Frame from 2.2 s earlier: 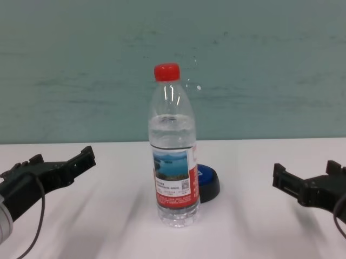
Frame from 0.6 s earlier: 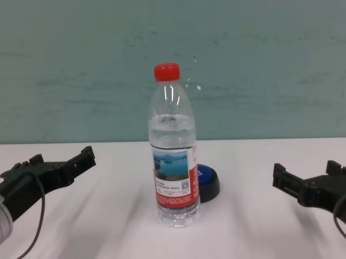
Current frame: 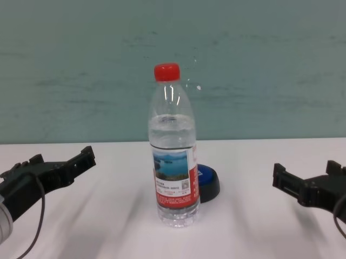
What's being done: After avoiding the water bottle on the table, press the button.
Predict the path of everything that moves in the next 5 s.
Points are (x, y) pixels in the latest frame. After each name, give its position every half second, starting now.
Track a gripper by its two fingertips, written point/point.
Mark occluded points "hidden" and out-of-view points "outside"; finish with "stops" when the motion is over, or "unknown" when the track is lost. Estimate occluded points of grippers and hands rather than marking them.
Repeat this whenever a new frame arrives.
robot's left gripper: (28, 147)/(78, 151) (28, 146)/(78, 151) (26, 147)/(75, 153) (15, 151)/(66, 159) (15, 151)/(66, 162) (29, 150)/(81, 164) (45, 150)/(96, 165) (55, 152)/(106, 167) (64, 155)/(114, 171) (72, 157)/(122, 173) (79, 158)/(129, 175)

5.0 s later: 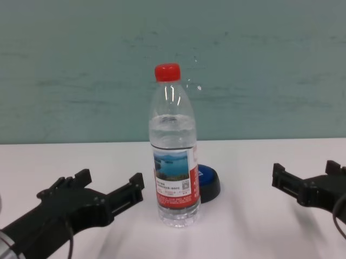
robot's left gripper: (79, 158)/(129, 175) (83, 159)/(133, 176) (85, 160)/(134, 177) (83, 161)/(132, 177) (72, 161)/(122, 177) (56, 160)/(106, 175) (42, 156)/(92, 169) (42, 148)/(90, 160) (53, 139)/(98, 152) (59, 133)/(104, 145) (64, 128)/(107, 140)

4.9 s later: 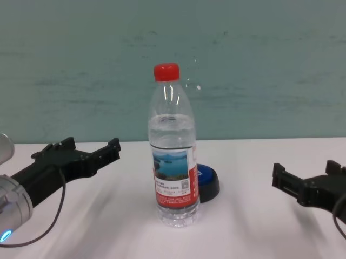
robot's left gripper: (63, 129)/(107, 141) (69, 127)/(111, 138) (75, 125)/(116, 137) (81, 122)/(121, 134) (86, 117)/(125, 130) (90, 115)/(129, 129) (96, 113)/(134, 129) (99, 113)/(137, 129) (100, 114)/(137, 130) (97, 114)/(134, 130) (91, 115)/(129, 130)

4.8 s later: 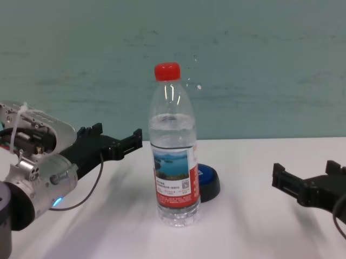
robot's left gripper: (93, 115)/(131, 130) (90, 115)/(127, 130) (90, 116)/(127, 131) (80, 116)/(118, 129) (56, 116)/(96, 128) (32, 118)/(75, 129) (17, 124)/(63, 135) (14, 133)/(60, 144) (22, 141)/(69, 153) (33, 148)/(79, 160) (34, 149)/(80, 161)
robot's right gripper: (274, 159)/(325, 158) (274, 159)/(325, 158) (274, 159)/(325, 158) (274, 159)/(325, 158) (274, 159)/(325, 158) (274, 159)/(325, 158) (274, 159)/(325, 158) (274, 159)/(325, 158) (274, 159)/(325, 158) (276, 157)/(326, 156) (276, 151)/(324, 149)

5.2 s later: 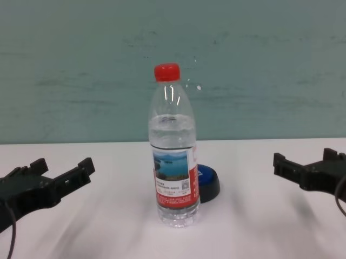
robot's right gripper: (275, 149)/(323, 146) (273, 146)/(318, 142) (266, 142)/(309, 136) (254, 135)/(294, 128) (235, 130)/(273, 123) (217, 130)/(254, 122) (205, 137)/(240, 129) (199, 148)/(235, 140) (200, 153)/(235, 146) (202, 153)/(237, 145) (208, 137)/(245, 129)

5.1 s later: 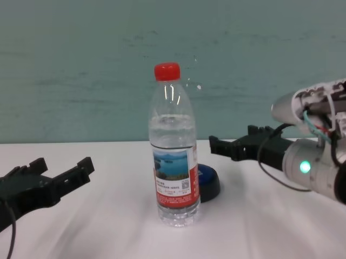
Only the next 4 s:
robot's right gripper: (210, 133)/(247, 125) (225, 124)/(265, 116) (240, 124)/(284, 116) (246, 128)/(293, 120) (244, 132)/(293, 123) (226, 138)/(277, 129) (211, 145)/(263, 135) stops

